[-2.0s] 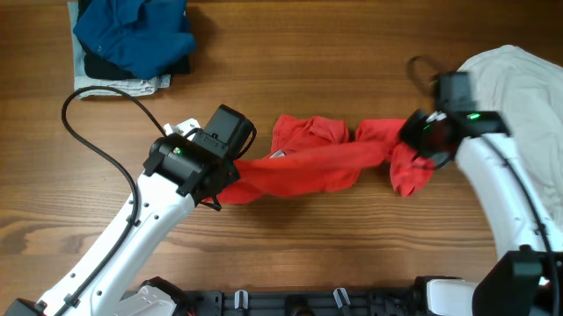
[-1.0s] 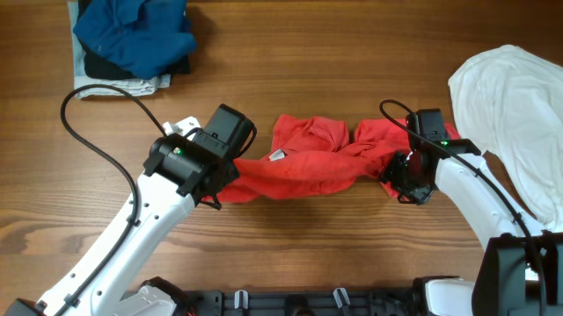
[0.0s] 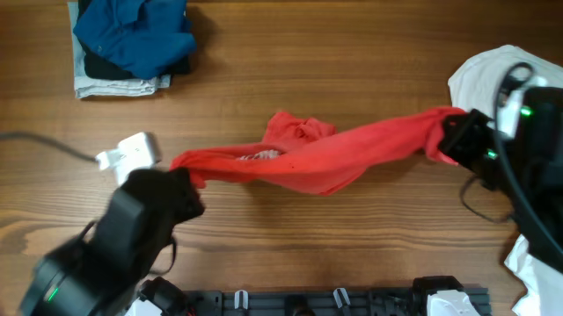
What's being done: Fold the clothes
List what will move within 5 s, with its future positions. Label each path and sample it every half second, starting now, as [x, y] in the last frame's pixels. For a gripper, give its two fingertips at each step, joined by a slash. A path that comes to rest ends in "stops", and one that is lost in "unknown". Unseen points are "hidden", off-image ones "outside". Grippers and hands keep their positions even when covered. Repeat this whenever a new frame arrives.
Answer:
red t-shirt: [324, 153] [324, 139] [296, 110] [306, 142] [317, 130] [317, 130] [317, 130] [315, 127] [308, 118] stops
robot's left gripper: [185, 170]/[185, 170] [120, 106]/[120, 106] [95, 108]/[95, 108] [177, 20]/[177, 20] [177, 48]/[228, 41] [185, 158]/[234, 150] [214, 232]/[253, 218] [236, 231]/[247, 226] [203, 164]/[203, 164] [196, 159]/[197, 159] [196, 160]/[197, 160]
robot's right gripper: [445, 119]/[446, 119] [525, 67]/[525, 67] [511, 83]/[512, 84] [496, 15]/[496, 15] [419, 34]/[466, 56] [402, 74]/[451, 91] [395, 110]/[443, 122] [395, 107]/[442, 120] [386, 126]/[429, 141] [376, 147]/[408, 162] [385, 148]/[408, 160]

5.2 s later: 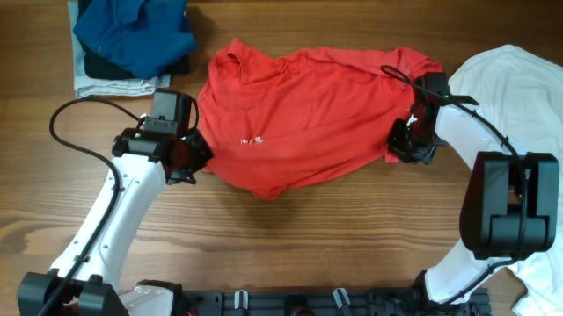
red t-shirt: [310, 118] [314, 120] [314, 123] [312, 122] [316, 128] [331, 146] [341, 110] [347, 21] [329, 72] [308, 108] [291, 132]
robot's left gripper: [196, 161]/[197, 160] [187, 176]/[187, 176] [186, 171]/[225, 153] [205, 189]/[239, 182] [216, 188]/[226, 186] [210, 153]/[210, 153] [204, 85]/[204, 85] outside [233, 104]/[233, 104] [196, 188]/[196, 188] [206, 255]/[206, 255]
robot's right gripper: [390, 152]/[399, 157] [455, 132]/[455, 132] [451, 127]/[451, 127] [449, 125]/[449, 125] [447, 126]/[448, 127] [500, 124]/[501, 125] [537, 60]/[537, 60] outside [449, 120]/[449, 120] [419, 156]/[419, 157] [410, 187]/[410, 187]

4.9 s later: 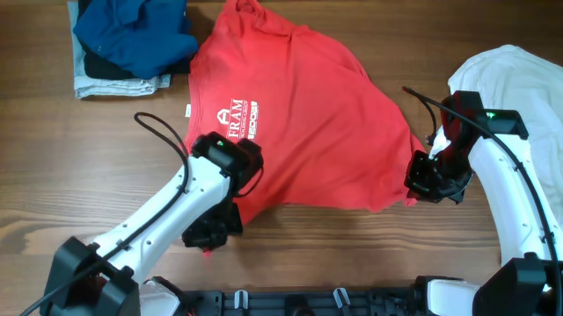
red t-shirt: [292, 127] [289, 151] [291, 156] [294, 159] [294, 159] [296, 157] [287, 154] stops
robot's left gripper: [206, 249]/[206, 249] [202, 265]/[202, 265] [208, 231]/[217, 228] [206, 211]/[251, 196] stops
robot's right gripper: [410, 195]/[410, 196] [443, 190]/[443, 191] [441, 180]/[441, 180] [419, 107]/[458, 128] [386, 116]/[406, 126] [396, 118]/[396, 118] [331, 152]/[359, 156] [361, 132]/[387, 142] [390, 94]/[390, 94] [368, 116]/[393, 126] [357, 117]/[386, 124]

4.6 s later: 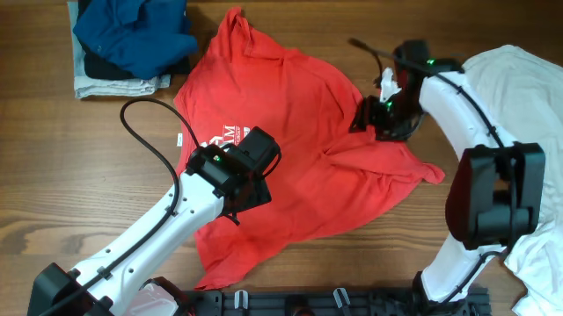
red t-shirt: [287, 153] [287, 153] [288, 153] [289, 153] [289, 153] [289, 153] [291, 150] [296, 145] [300, 139] [304, 133] [304, 133]
robot's right gripper: [352, 129]/[376, 137] [358, 116]/[387, 123] [366, 121]/[366, 121] [463, 50]/[463, 50] [369, 100]/[385, 107] [375, 104]/[393, 110] [378, 103]/[378, 103] [455, 50]/[455, 50] [456, 85]/[494, 117] [425, 144]/[457, 173] [431, 154]/[455, 180]

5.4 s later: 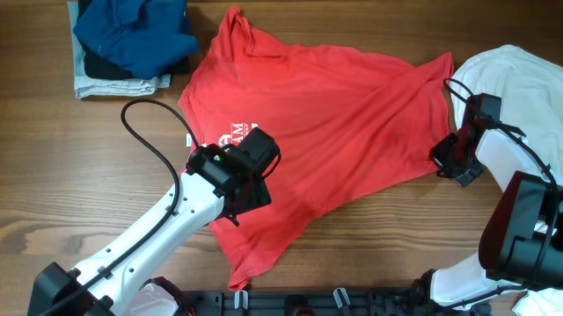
red t-shirt: [304, 133] [315, 142] [325, 148] [325, 148] [324, 149] [319, 151] stops
robot's left gripper: [208, 212]/[252, 198] [206, 213]/[251, 200] [207, 214]/[253, 202] [255, 228]/[255, 228] [254, 229]/[254, 229] [213, 230]/[213, 230] [205, 192]/[244, 169] [248, 40]/[282, 24] [244, 47]/[271, 34] [267, 47]/[267, 47] [260, 50]/[260, 50]
robot's right gripper: [443, 169]/[444, 169] [477, 189]/[478, 190] [482, 179]/[506, 222] [457, 163]/[471, 179] [457, 165]/[469, 178] [457, 164]/[469, 178] [445, 117]/[471, 141] [416, 69]/[447, 91] [412, 84]/[443, 106] [430, 71]/[460, 91] [438, 78]/[458, 90]

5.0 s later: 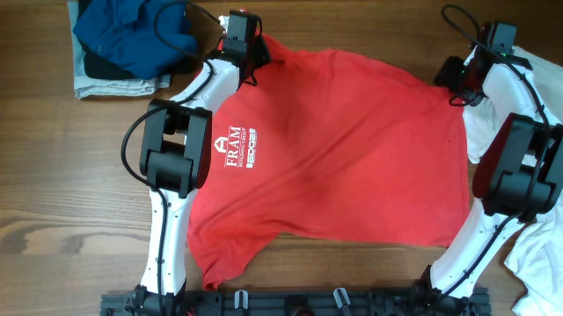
red t-shirt: [318, 152] [318, 152] [316, 161] [316, 172] [314, 179] [312, 182] stops
robot's left gripper: [260, 50]/[260, 50] [260, 50]/[260, 50] [239, 61]/[239, 61] [222, 117]/[222, 117] [218, 132]/[228, 129] [215, 97]/[241, 93] [232, 110]/[245, 108] [216, 114]/[216, 114] [199, 144]/[199, 144] [194, 110]/[225, 108] [212, 128]/[212, 128]
robot's right gripper: [438, 78]/[458, 90] [447, 91]/[448, 91] [452, 99]/[452, 99] [468, 85]/[468, 85] [453, 113]/[471, 131] [447, 106]/[477, 134] [446, 105]/[475, 132] [446, 103]/[475, 131] [437, 101]/[467, 127] stops

